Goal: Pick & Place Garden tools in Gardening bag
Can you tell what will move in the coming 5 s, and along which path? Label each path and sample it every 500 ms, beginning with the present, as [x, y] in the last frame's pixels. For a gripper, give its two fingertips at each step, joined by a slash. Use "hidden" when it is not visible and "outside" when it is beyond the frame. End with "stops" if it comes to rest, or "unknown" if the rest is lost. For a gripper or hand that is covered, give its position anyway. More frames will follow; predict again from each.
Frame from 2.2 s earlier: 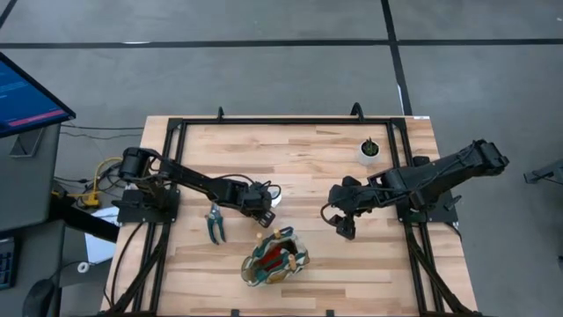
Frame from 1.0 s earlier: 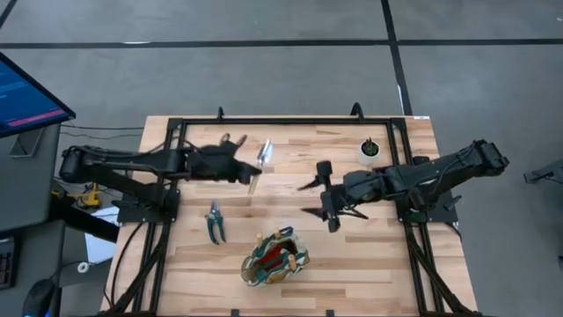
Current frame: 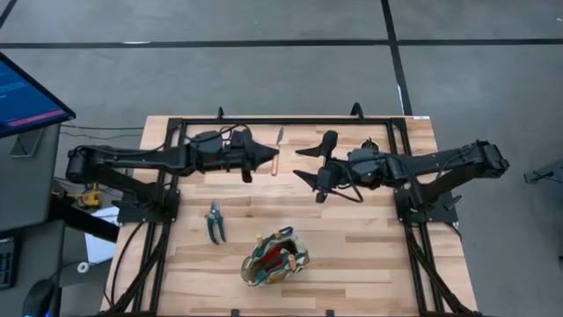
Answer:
small trowel with wooden handle: [277, 151] [287, 151] [295, 151] [299, 152] [299, 154] [300, 155] [300, 156] hidden hidden [355, 181] [356, 182]
robot's left gripper: [278, 154]/[278, 152] [287, 154]/[287, 152] [299, 154]/[299, 152] [299, 153]/[299, 150] [300, 157]/[300, 154] [300, 157]/[300, 154] [300, 156]/[300, 154] [299, 157]/[299, 155] [299, 150]/[299, 150] [265, 118]/[265, 118] [230, 108]/[230, 108]
robot's right gripper: [293, 171]/[295, 153] [293, 174]/[294, 156] [293, 170]/[294, 152] [293, 166]/[294, 156] [292, 165]/[293, 159] [293, 164]/[293, 158] [291, 167]/[293, 151] [282, 167]/[283, 157] [290, 163]/[291, 158] [358, 171]/[365, 163] [369, 192]/[376, 182]

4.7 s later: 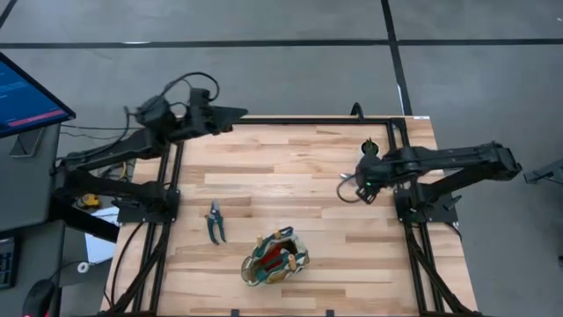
small trowel with wooden handle: [355, 181] [357, 183] hidden [357, 188] [357, 188] hidden hidden hidden hidden [359, 195] [360, 191]
robot's left gripper: [247, 111]/[247, 111] [229, 108]/[229, 108] [229, 108]/[229, 108] [227, 111]/[227, 111] [226, 112]/[226, 112] [226, 117]/[225, 117] stops
robot's right gripper: [366, 183]/[375, 173] [366, 190]/[373, 181] [369, 193]/[376, 184] [336, 210]/[342, 203] [334, 188]/[338, 180] [347, 192]/[358, 185] [355, 191]/[364, 182] [377, 188]/[380, 186] [356, 203]/[357, 203] [346, 189]/[346, 188] [377, 188]/[377, 187]

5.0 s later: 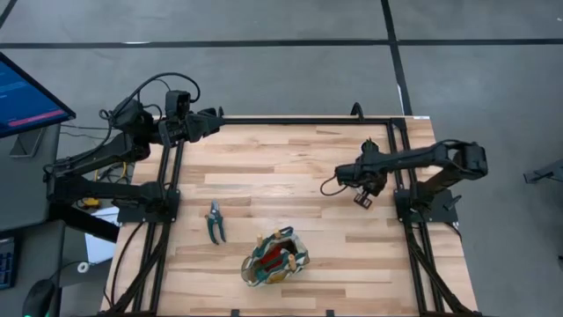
small trowel with wooden handle: [360, 191] [359, 193] [357, 190] [357, 188] [356, 188] [345, 210] [333, 247] [302, 268] [272, 269] stops
robot's left gripper: [225, 121]/[225, 121] [225, 121]/[225, 121] [225, 121]/[225, 121] [225, 121]/[225, 121] [225, 121]/[225, 121] [225, 121]/[225, 121] [225, 121]/[225, 121] [225, 121]/[225, 121] [224, 120]/[224, 120] [216, 121]/[216, 121] [214, 121]/[213, 121]
robot's right gripper: [377, 188]/[377, 187] [354, 205]/[354, 205] [338, 193]/[338, 192] [340, 198]/[338, 185] [342, 196]/[341, 191] [331, 190]/[332, 187] [321, 229]/[323, 227] [291, 271]/[293, 267] [260, 266]/[262, 261] [261, 258]/[263, 254] [264, 260]/[266, 256]

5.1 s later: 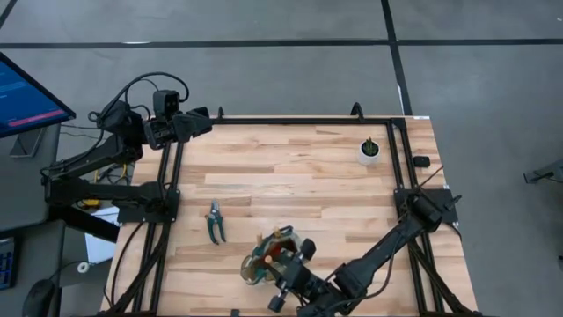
small trowel with wooden handle: [272, 267] [274, 269] [274, 267] [271, 269] [269, 272] [269, 276] stops
robot's left gripper: [214, 121]/[213, 121] [214, 121]/[213, 121] [213, 121]/[213, 121] [213, 121]/[213, 121] [213, 121]/[213, 121] [212, 128]/[212, 128] [226, 155]/[226, 155] [213, 178]/[213, 178] [210, 226]/[210, 226] [202, 240]/[202, 243] [211, 231]/[207, 243]
robot's right gripper: [263, 261]/[266, 257] [266, 265]/[269, 261] [269, 262]/[271, 258] [263, 263]/[266, 259] [262, 268]/[265, 264] [259, 280]/[265, 267] [260, 287]/[266, 268] [293, 276]/[300, 258] [317, 264]/[322, 247] [326, 270]/[329, 253] [329, 274]/[331, 258]

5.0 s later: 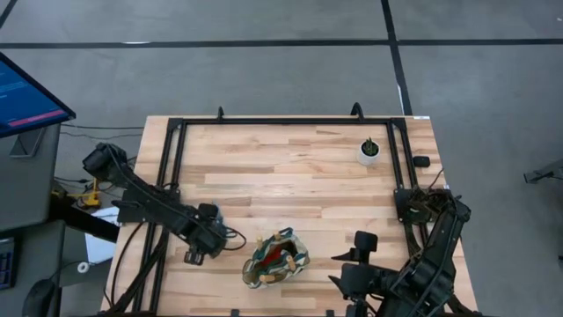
teal pruning shears: [216, 223] hidden hidden hidden hidden hidden [233, 220] [216, 228] [210, 258] [217, 269] [226, 273]
robot's left gripper: [211, 231]/[207, 243] [211, 227]/[206, 238] [217, 231]/[212, 241] [228, 235]/[224, 245] [232, 235]/[229, 245] [232, 236]/[232, 238] [237, 218]/[238, 220] [220, 227]/[220, 229] [213, 255]/[213, 257] [218, 270]/[218, 272] [230, 273]/[231, 275]
robot's right gripper: [329, 274]/[331, 258] [328, 274]/[331, 259] [327, 272]/[330, 256] [326, 271]/[330, 256] [327, 271]/[330, 256] [327, 271]/[330, 256] [327, 271]/[330, 256] [325, 272]/[329, 256] [315, 275]/[319, 260] [304, 273]/[309, 259] [302, 271]/[307, 257]

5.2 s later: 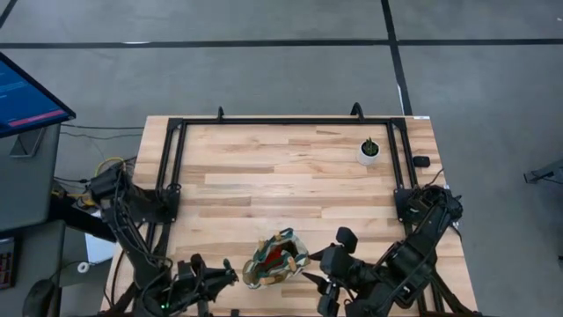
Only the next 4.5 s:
teal pruning shears: [230, 273] [245, 266] [254, 261] [239, 271] [242, 279] [261, 271] [264, 263] [243, 267] [245, 272] [257, 276]
robot's left gripper: [234, 270]/[235, 272] [252, 264]/[252, 266] [261, 255]/[262, 257] [231, 266]/[231, 268] [244, 276]/[244, 278] [267, 265]/[267, 268] [270, 255]/[270, 257] [246, 257]/[247, 260] [247, 281]/[247, 284] [260, 277]/[260, 280]

